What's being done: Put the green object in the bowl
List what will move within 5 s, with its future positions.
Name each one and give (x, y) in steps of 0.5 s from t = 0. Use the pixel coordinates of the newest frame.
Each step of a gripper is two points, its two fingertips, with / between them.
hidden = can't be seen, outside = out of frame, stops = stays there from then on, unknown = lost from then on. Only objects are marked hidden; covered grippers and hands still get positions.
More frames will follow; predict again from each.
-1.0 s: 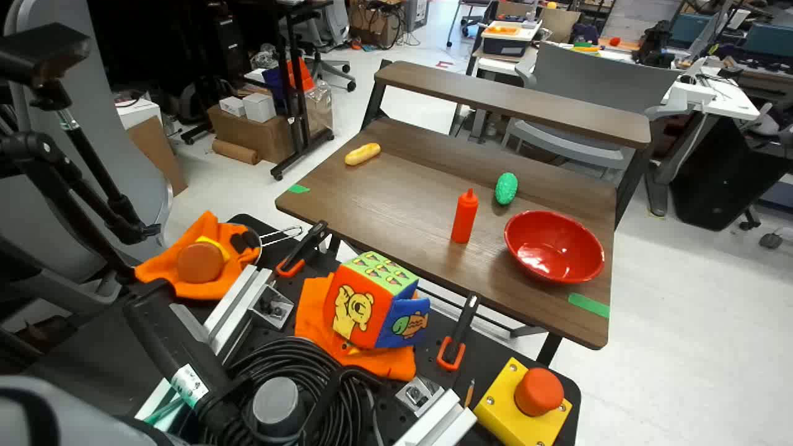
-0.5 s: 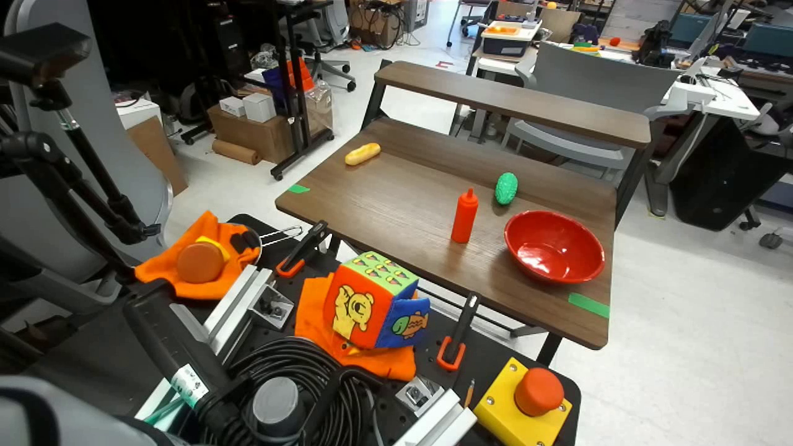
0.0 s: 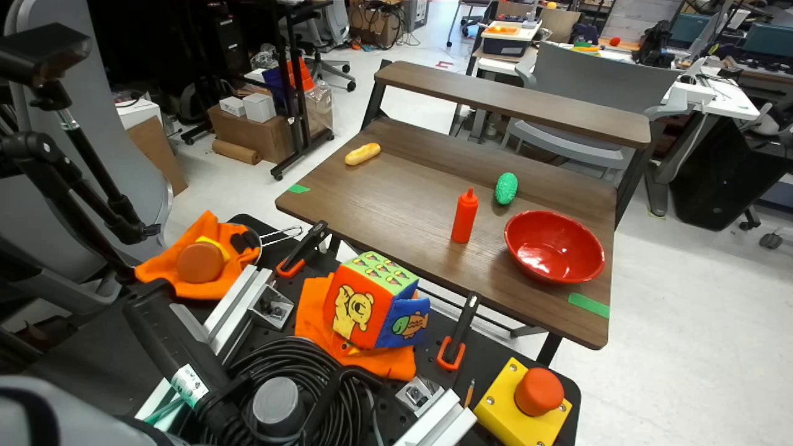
green bumpy oval toy: (506, 188) (506, 188) (506, 188) (506, 188) (506, 188) (506, 188) (506, 188) (506, 188) (506, 185) (520, 161) (549, 120)
gripper: outside outside outside (520, 56)/(468, 36) (551, 119)/(502, 106) (550, 162)/(505, 151) (536, 186)/(494, 176) (524, 195)/(484, 187) (518, 199)/(495, 195) (520, 165)/(501, 163) (561, 132)/(536, 130)

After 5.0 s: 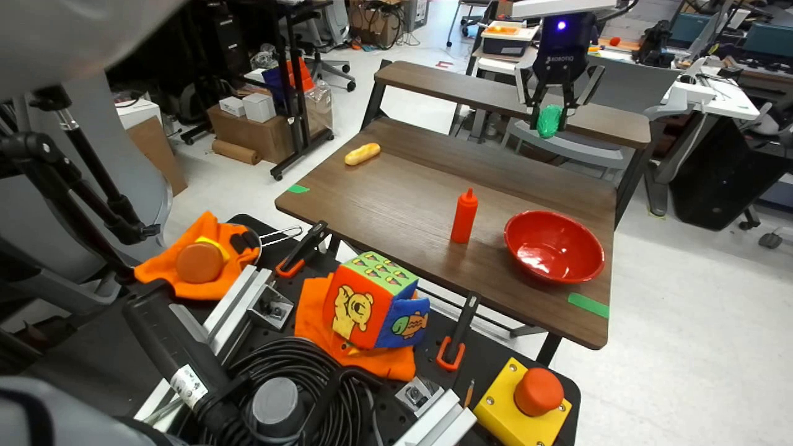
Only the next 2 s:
green bumpy oval toy: (549, 120) (579, 160) (560, 225) (547, 245) (534, 264)
gripper: (561, 132)/(536, 130) (592, 173)/(564, 169) (573, 238)/(545, 232) (554, 276)/(526, 267) (553, 270)/(519, 259)

